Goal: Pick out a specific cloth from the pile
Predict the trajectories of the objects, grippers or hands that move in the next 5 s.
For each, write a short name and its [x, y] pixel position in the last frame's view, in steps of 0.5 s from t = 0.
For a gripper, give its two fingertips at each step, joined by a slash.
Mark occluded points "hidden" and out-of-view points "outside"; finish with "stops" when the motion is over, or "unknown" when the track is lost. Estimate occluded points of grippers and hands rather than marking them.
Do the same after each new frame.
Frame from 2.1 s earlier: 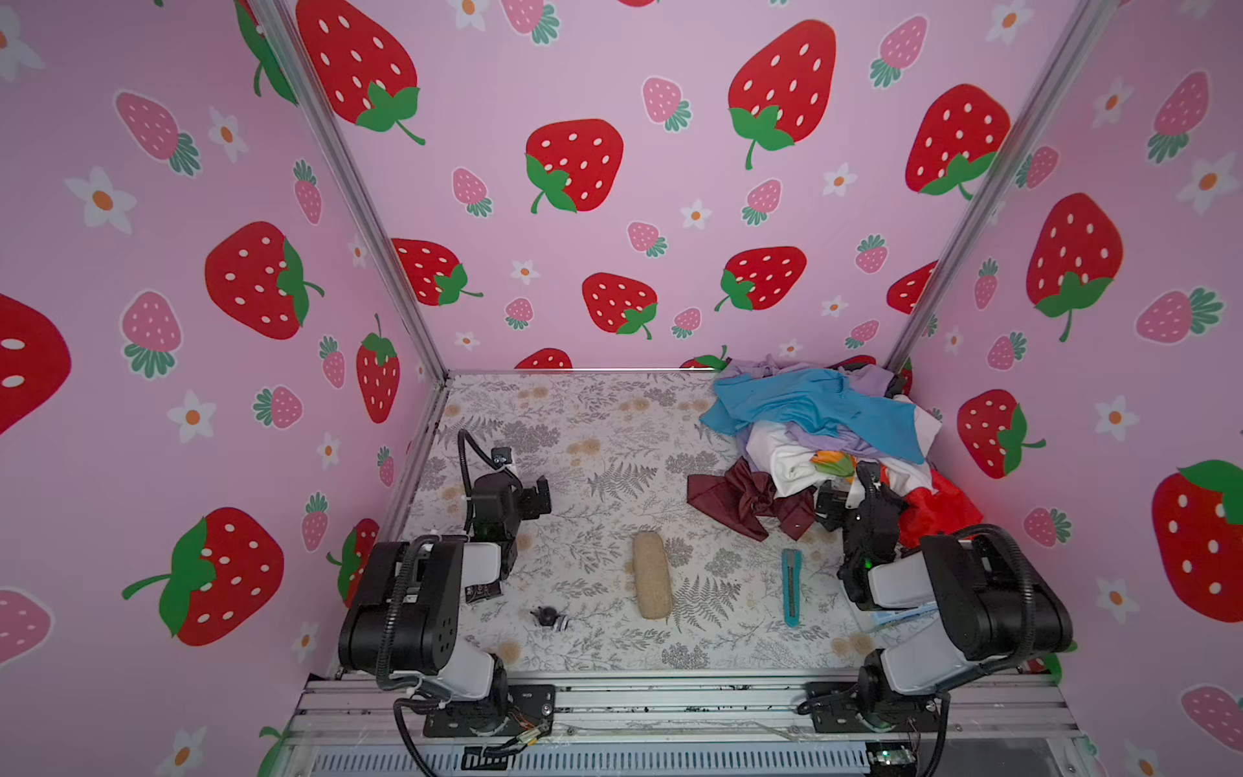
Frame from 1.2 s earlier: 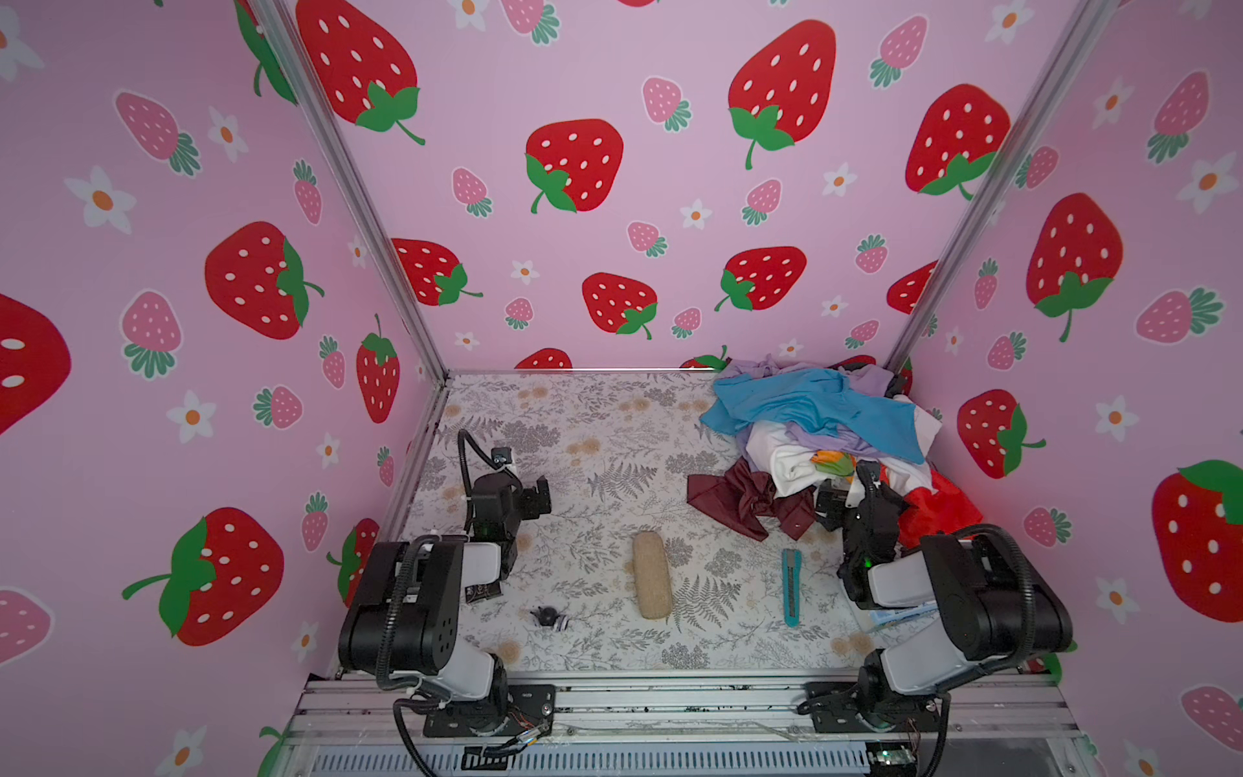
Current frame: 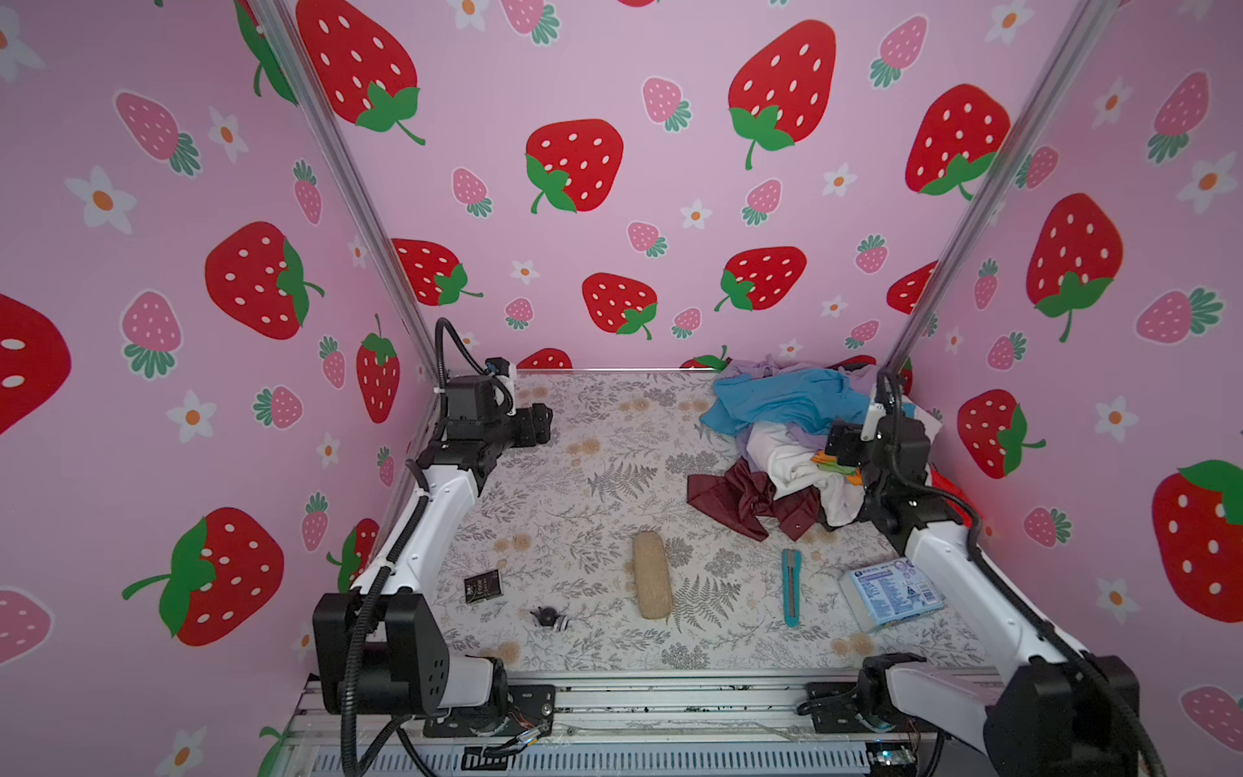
lavender shirt: [800, 412] [800, 412] [800, 412] [800, 412] [800, 412] [804, 408] [812, 398] [816, 398] [810, 406] [836, 378] [827, 411]
turquoise cloth: [810, 410] [810, 410] [810, 410] [810, 410] [810, 410] [813, 405] [820, 394] [825, 410] [806, 435] [830, 373] [810, 438]
left gripper: [552, 416]/[550, 410] [592, 420]/[592, 416] [609, 412]/[609, 408] [614, 414]/[614, 410] [615, 415]/[615, 411] [616, 417]/[616, 413] [618, 420]/[618, 416] stops
right gripper: [829, 447]/[833, 425] [800, 418]/[803, 393] [799, 434]/[802, 411] [792, 436]/[794, 417] [791, 432]/[793, 421] [807, 404]/[808, 398] [847, 340]/[849, 334] [855, 346]/[857, 340] [847, 377]/[849, 371] [895, 302]/[897, 297] [862, 336]/[864, 330]

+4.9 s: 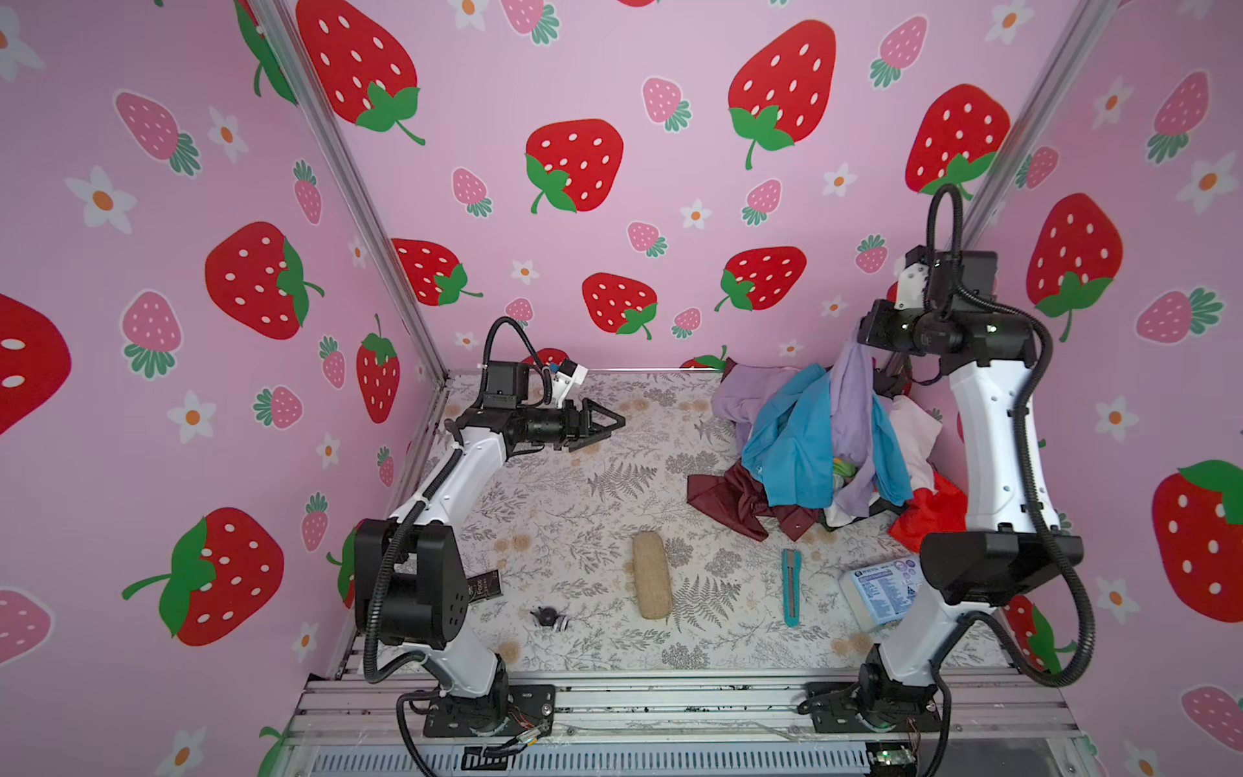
lavender shirt: [825, 412] [833, 406] [893, 326] [898, 335] [909, 337] [927, 329] [946, 321] [959, 353] [842, 336] [753, 358] [685, 353]
turquoise cloth: [810, 441] [808, 425] [831, 348] [809, 406] [793, 445] [784, 453] [775, 462] [778, 461] [779, 470] [779, 467] [756, 457]
left gripper: [625, 423]/[625, 420] [625, 422]/[625, 418] [625, 422]/[625, 418] [627, 422]/[627, 418] [628, 422]/[628, 418] [630, 422]/[630, 418] [631, 422]/[631, 418] [626, 420]/[626, 416] [607, 421]/[607, 417] [593, 425]/[593, 421] [583, 432]/[583, 428]
right gripper: [857, 338]/[858, 332] [884, 328]/[886, 322] [1020, 200]/[1025, 194] [1017, 186]/[1023, 180] [1035, 166]/[1041, 161] [1081, 141]/[1088, 135] [1128, 115]/[1136, 109] [1103, 76]/[1110, 68] [943, 99]/[950, 93] [767, 160]/[771, 154] [702, 179]/[707, 172]

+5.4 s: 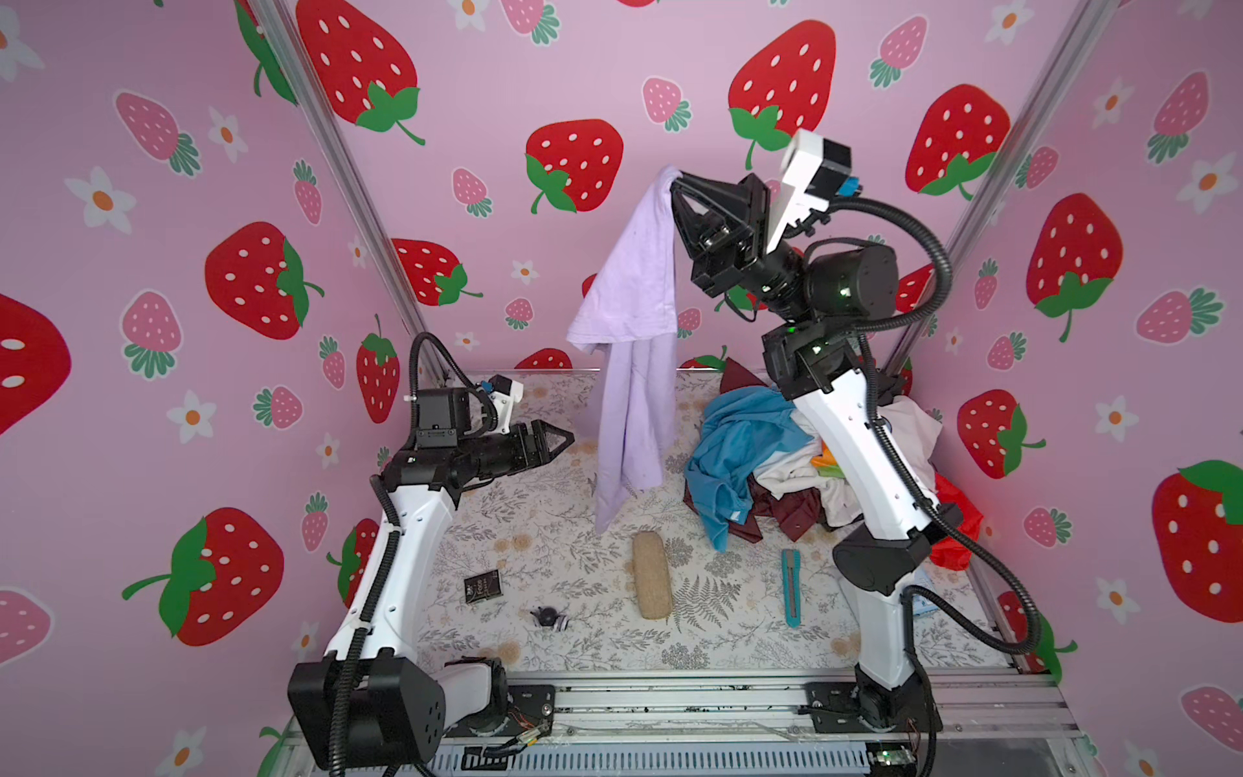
lavender shirt: [631, 340] [614, 458] [579, 378] [580, 413] [586, 435] [584, 447] [577, 463] stops
turquoise cloth: [734, 449] [724, 466] stops
left gripper: [575, 439]/[575, 435] [567, 446]/[567, 442] [564, 447]/[564, 443] [565, 447]/[565, 443] [567, 445]/[567, 441] [567, 435]/[567, 431] [565, 432]/[565, 429] [560, 430]/[560, 426] [537, 453]/[536, 448] [521, 470]/[518, 465] [524, 478]/[521, 472]
right gripper: [672, 185]/[678, 177] [592, 246]/[598, 239] [584, 247]/[590, 243] [567, 322]/[569, 318] [590, 374]/[591, 369] [583, 440]/[583, 434] [560, 470]/[558, 464] [570, 446]/[570, 438] [718, 451]/[720, 433] [801, 477]/[805, 462] [821, 491]/[825, 482]

